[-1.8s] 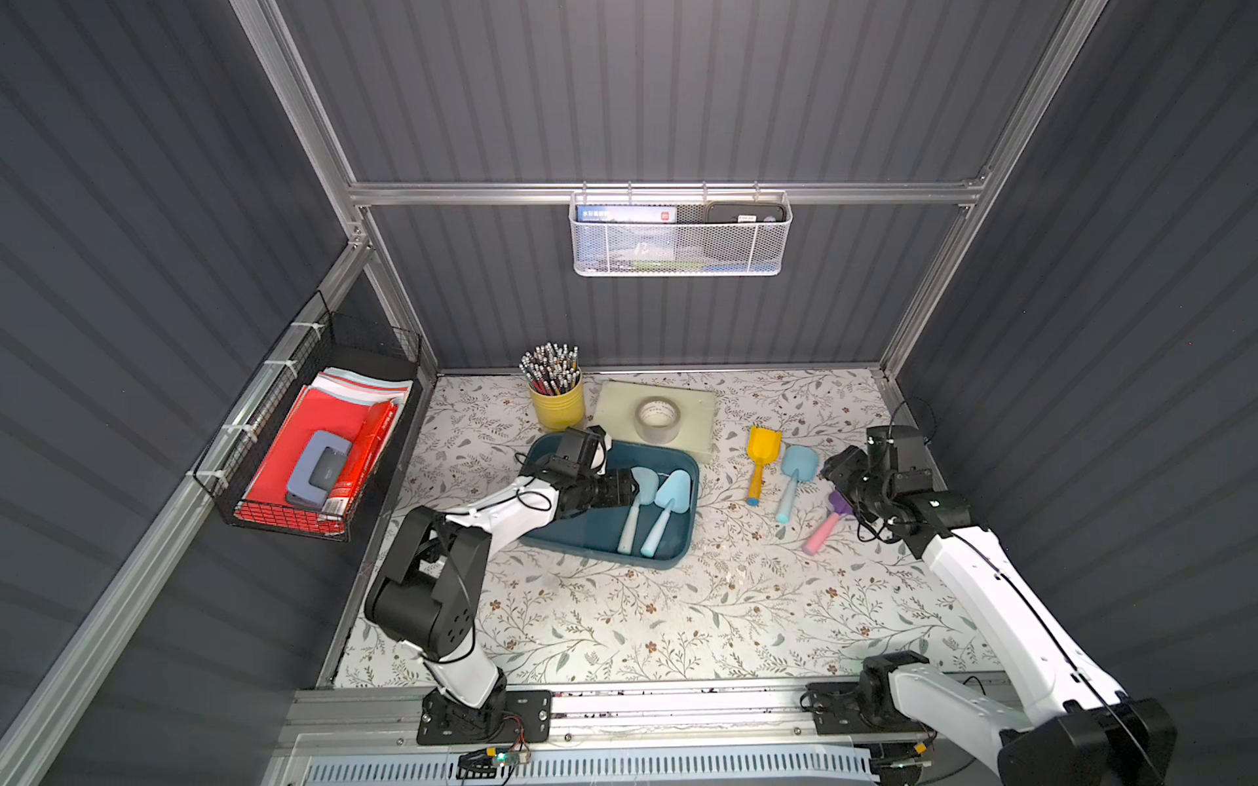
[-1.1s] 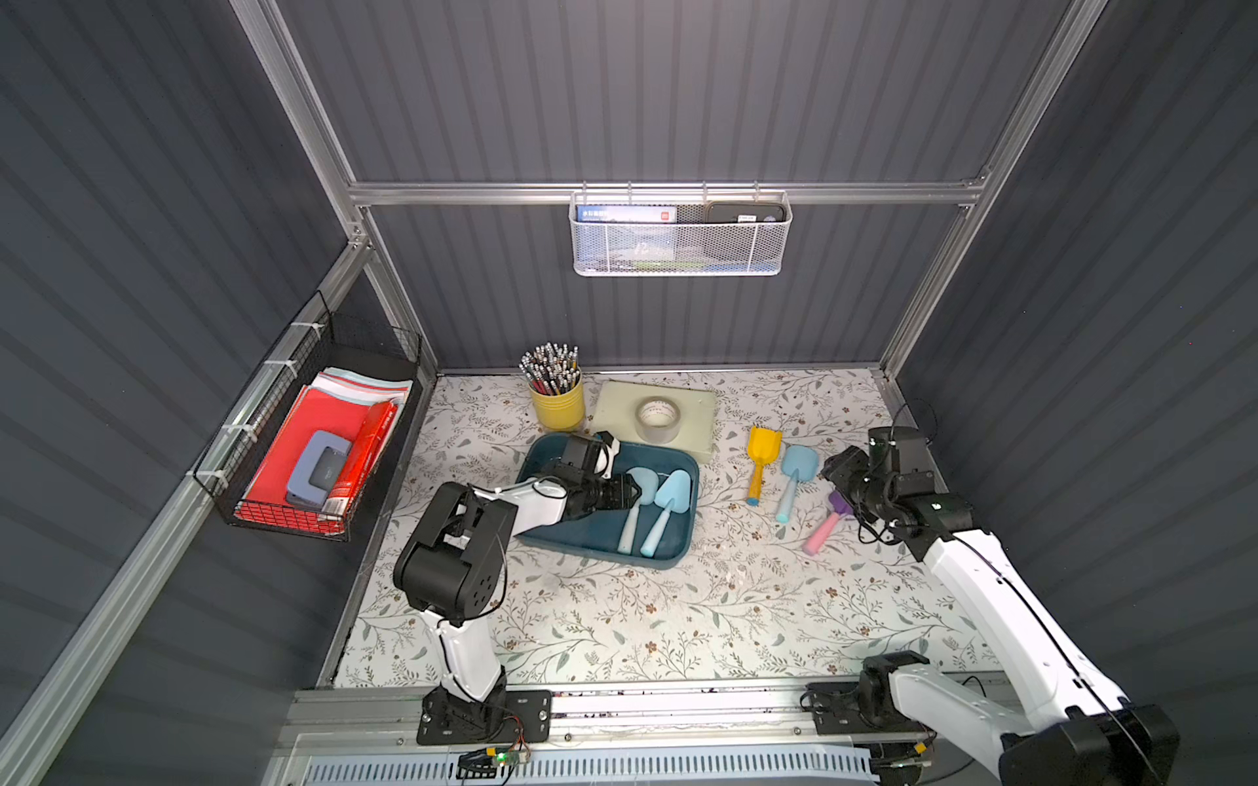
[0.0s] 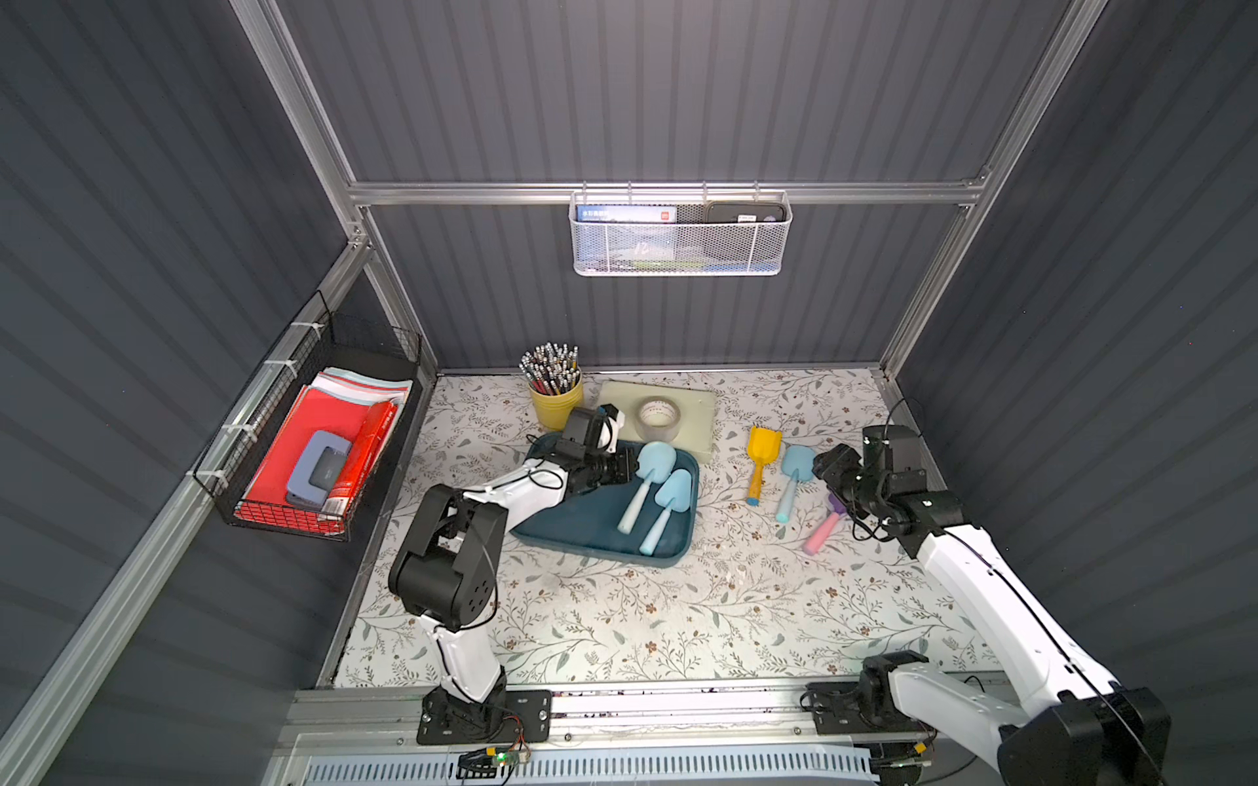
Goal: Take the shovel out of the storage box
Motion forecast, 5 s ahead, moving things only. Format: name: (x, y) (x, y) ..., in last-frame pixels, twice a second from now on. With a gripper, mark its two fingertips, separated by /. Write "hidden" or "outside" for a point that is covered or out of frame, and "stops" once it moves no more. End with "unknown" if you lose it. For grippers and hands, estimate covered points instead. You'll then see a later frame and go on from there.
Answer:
light blue round shovel with white handle: (647, 485) (658, 427) (665, 399) (666, 395) (694, 390) (785, 386) (850, 399) (851, 425) (847, 450) stops
robot's left gripper: (637, 466)/(638, 465) (643, 381)/(644, 381) (651, 381)/(652, 380) (654, 375)/(655, 375) (647, 374)/(658, 371) (603, 352)/(645, 341) (602, 357)/(644, 347) (599, 372)/(642, 362) (600, 372)/(642, 362) (603, 376)/(645, 366) (606, 389)/(647, 382)
robot's right gripper: (816, 458)/(835, 481) (723, 451)/(737, 465) (667, 433)/(681, 442) (640, 430)/(649, 435) (648, 431)/(653, 435) (777, 412)/(782, 418) (813, 430)/(817, 439) (822, 439)/(825, 448) (817, 462)/(820, 472) (821, 462)/(828, 479) (849, 440)/(860, 459)

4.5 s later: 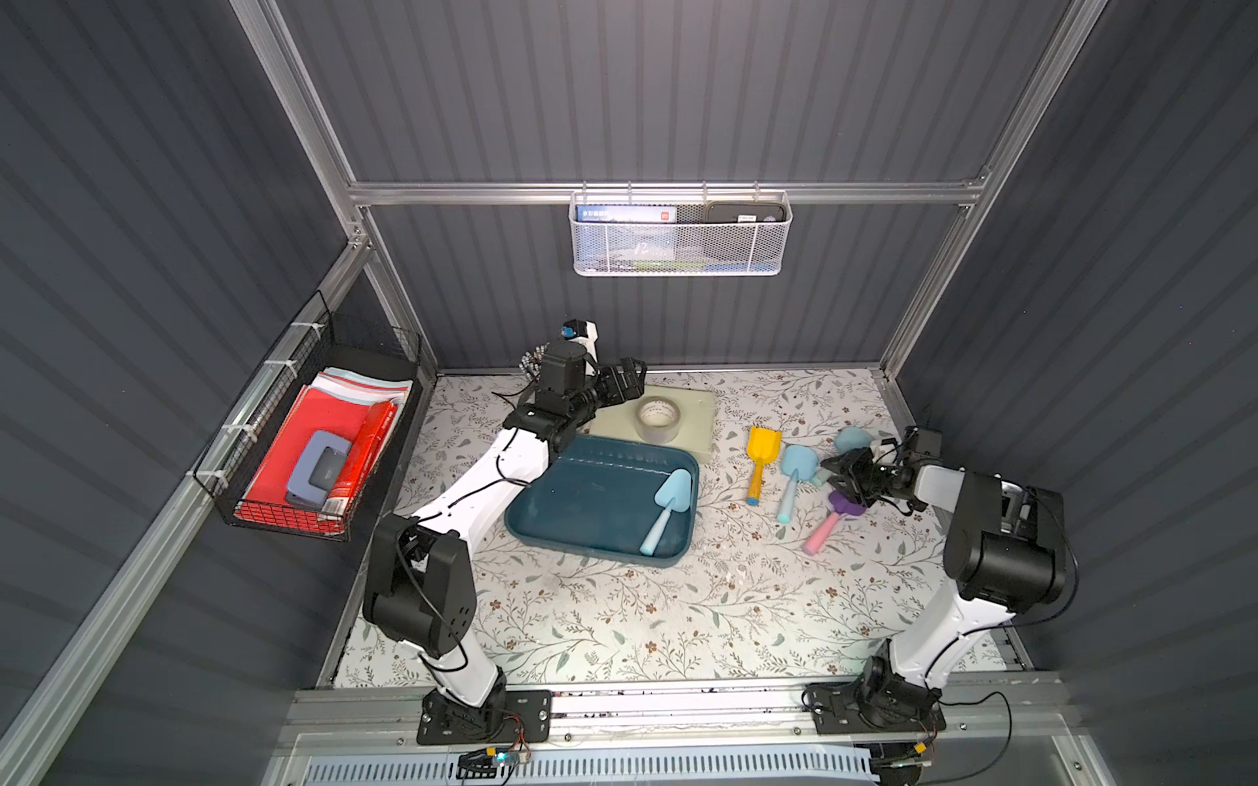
light blue pointed shovel: (666, 511) (666, 511) (667, 511) (669, 511) (670, 511) (670, 511) (670, 511) (670, 511) (672, 514) (677, 518) (676, 485)
robot's left gripper: (603, 376)/(645, 366) (606, 393)/(647, 386) (620, 470)/(653, 473) (635, 515)/(660, 523) (639, 508)/(663, 515) (655, 489)/(678, 496) (634, 479)/(655, 484) (644, 493)/(663, 499) (658, 494)/(673, 499) (671, 498)/(672, 498) (668, 460)/(669, 460)
robot's right gripper: (822, 463)/(829, 480) (853, 435)/(864, 455) (856, 437)/(869, 457) (851, 449)/(864, 470) (849, 454)/(862, 474) (845, 458)/(857, 478) (842, 465)/(854, 485) stops

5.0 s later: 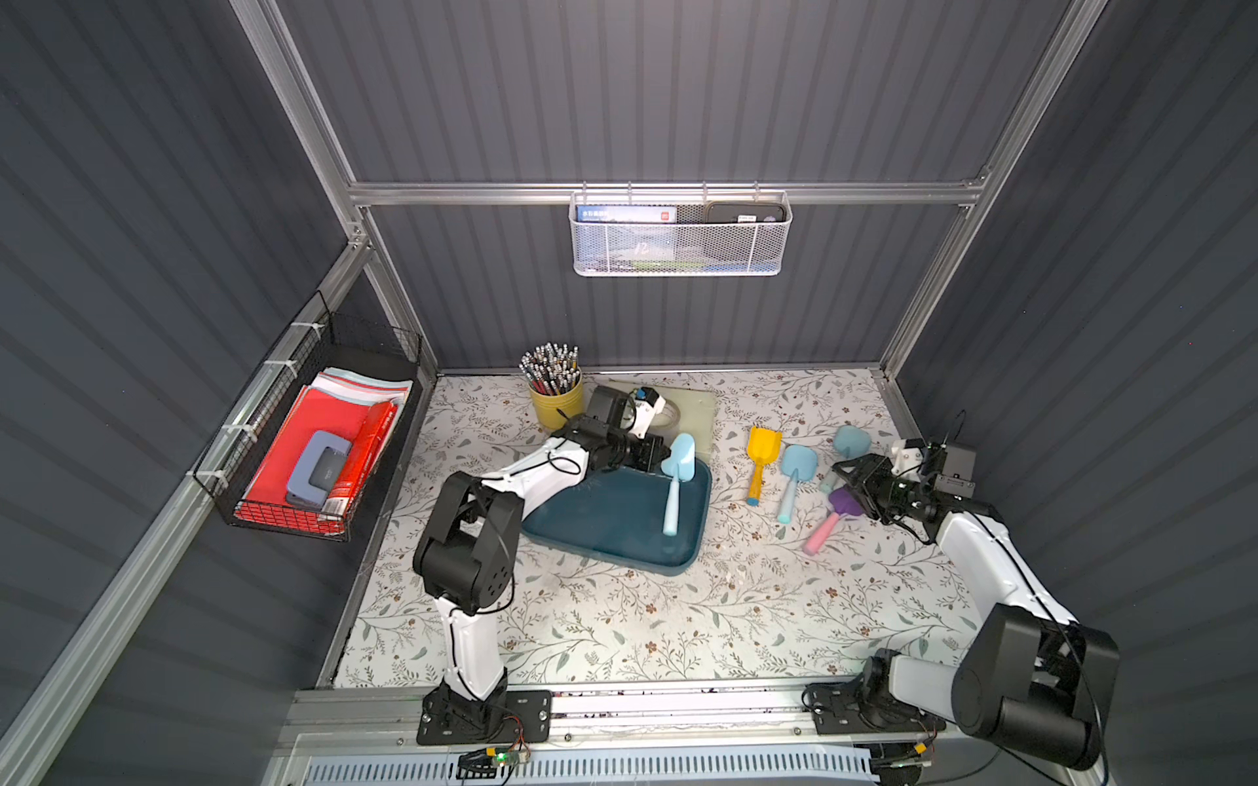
light blue pointed shovel: (676, 481) (692, 420) (705, 387) (711, 388) (744, 387) (839, 401) (884, 459) (884, 489) (876, 505) (873, 516) (872, 518)
robot's left gripper: (668, 452)/(669, 452) (679, 355)/(680, 355) (690, 359)/(691, 359) (698, 362)/(699, 362) (680, 362)/(710, 365) (648, 358)/(689, 356) (649, 374)/(689, 373) (653, 379)/(691, 378) (656, 387)/(694, 384) stops
robot's right gripper: (834, 466)/(844, 486) (758, 443)/(766, 455) (714, 441)/(718, 447) (698, 435)/(700, 438) (713, 432)/(716, 434) (834, 438)/(838, 445) (867, 473)/(869, 483) (858, 505)/(859, 516) (849, 521)/(850, 532) (845, 527)/(847, 544) (862, 506)/(876, 549)

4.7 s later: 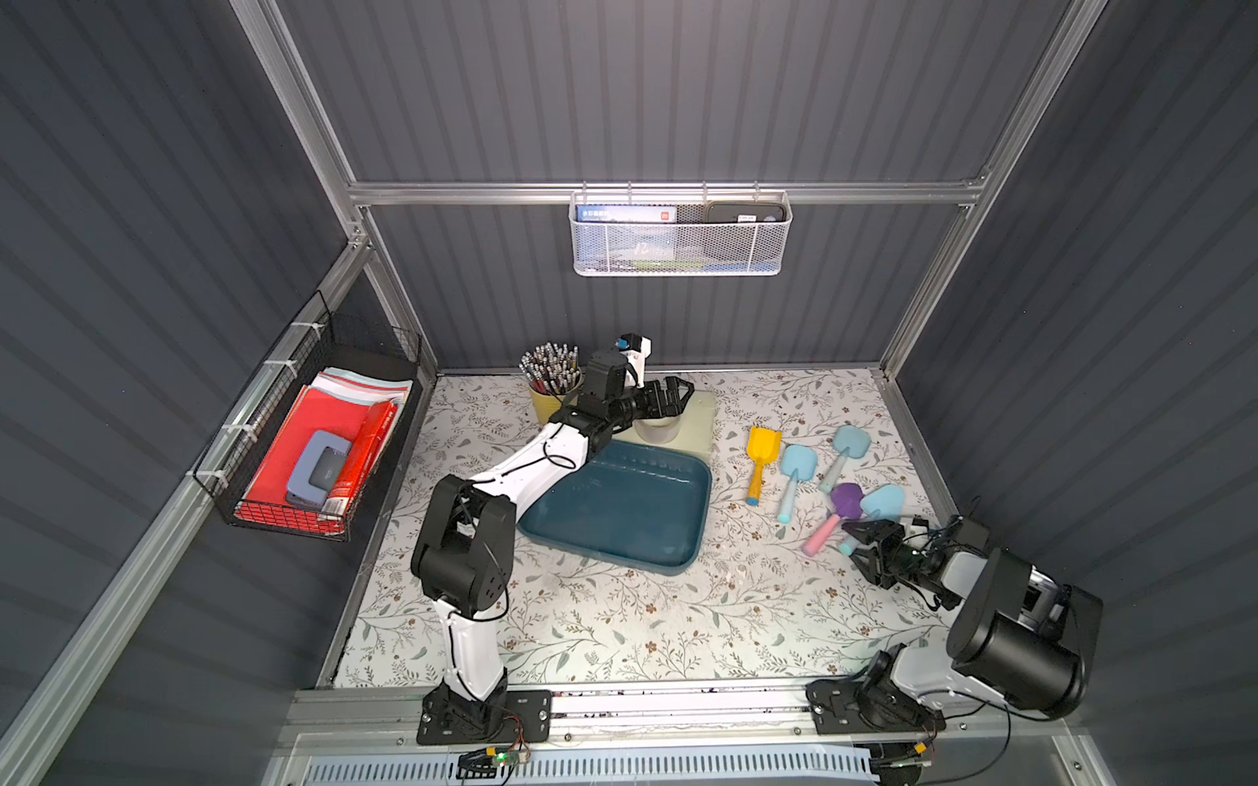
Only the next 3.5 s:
robot's left gripper: (657, 391)/(694, 388) (629, 376)/(673, 372) (488, 339)/(545, 331) (462, 420)/(513, 412) (471, 444)/(520, 437) stops
robot's right gripper: (844, 526)/(847, 551) (888, 494)/(909, 540) (917, 412)/(950, 449) (869, 431)/(914, 452) (868, 459)/(914, 482) (862, 438)/(912, 456) (850, 472)/(897, 491) (829, 462)/(877, 475)

